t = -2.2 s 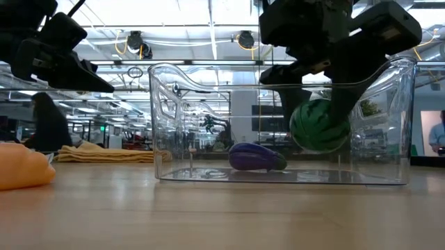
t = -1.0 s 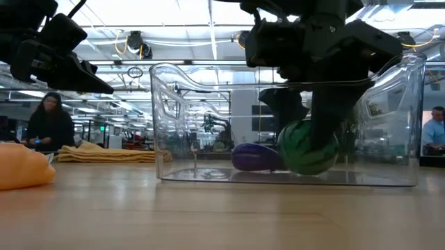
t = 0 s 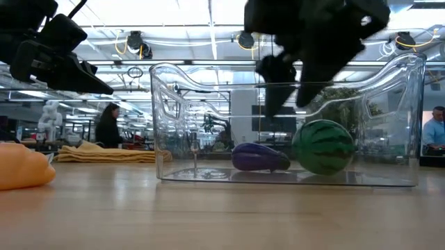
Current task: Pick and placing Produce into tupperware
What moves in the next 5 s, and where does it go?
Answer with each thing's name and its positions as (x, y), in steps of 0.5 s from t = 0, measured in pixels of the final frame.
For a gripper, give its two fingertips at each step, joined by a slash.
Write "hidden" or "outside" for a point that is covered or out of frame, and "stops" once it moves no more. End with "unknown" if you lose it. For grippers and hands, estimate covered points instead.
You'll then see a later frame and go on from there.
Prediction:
robot's right gripper: (295, 122)/(268, 130) (269, 72)/(257, 82) (267, 73)/(264, 76) (278, 65)/(277, 66) (268, 38)/(267, 40) (268, 18)/(268, 19) (286, 11)/(286, 12) outside (305, 17)/(305, 18) (320, 46)/(320, 47) (326, 60)/(325, 61)

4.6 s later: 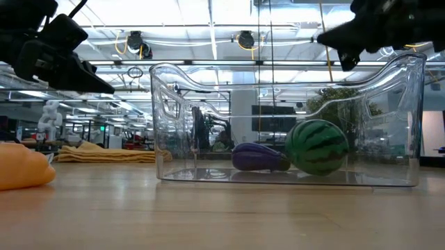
robot's left gripper: (114, 93)/(112, 93) (116, 89)/(115, 89) (111, 61)/(108, 59) (105, 45)/(101, 43) (104, 2)/outside outside outside outside outside outside (46, 9)/(42, 1)
robot's right gripper: (319, 48)/(319, 49) (327, 65)/(327, 66) (333, 78)/(332, 79) (333, 78)/(332, 79) (333, 80)/(332, 81) stops

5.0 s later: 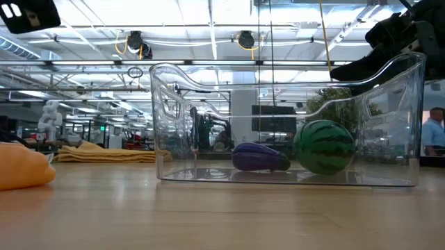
robot's left gripper: (46, 9)/(42, 1) outside outside (10, 42)/(7, 38) (15, 43)/(12, 39) (6, 66)/(4, 63) (16, 62)/(11, 54) (14, 71)/outside (20, 92)/outside outside (7, 162)/outside

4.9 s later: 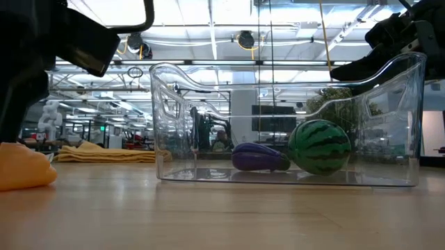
orange toy croissant: (17, 167) (15, 167) (13, 167) (13, 167) (18, 156) (63, 96) (101, 17) (96, 1) hidden hidden hidden
robot's left gripper: (0, 163)/outside (21, 166)/(6, 171) (4, 189)/outside outside (14, 181)/outside (87, 113)/(64, 102) (124, 23)/outside outside outside outside outside

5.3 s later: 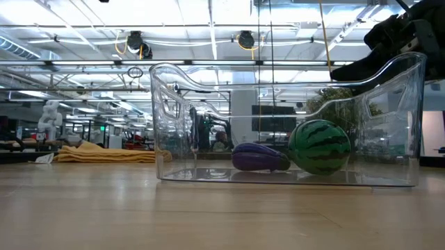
orange toy croissant: hidden (115, 1) (112, 4) (106, 27) (110, 36) (118, 35) (145, 22) (172, 9) (193, 1) (207, 2) (221, 7)
robot's left gripper: outside outside (128, 2)/outside (127, 34)/(109, 20) (120, 34)/(98, 19) (134, 37)/(118, 21) (156, 9)/outside outside outside (234, 1)/outside outside

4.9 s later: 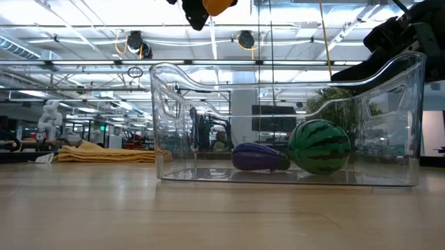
orange toy croissant: (218, 2) (230, 25) (242, 48) (237, 80) (243, 81) (246, 92) (245, 109) (246, 111) (245, 113) (239, 131) (241, 135)
robot's left gripper: outside (240, 18)/outside (259, 51)/(254, 31) (244, 95)/(234, 81) (255, 88)/(250, 72) (255, 111)/(253, 101) (252, 117)/(245, 106) (256, 121)/(252, 111) (257, 119)/(249, 108) (257, 132)/(247, 124) (253, 145)/(243, 139)

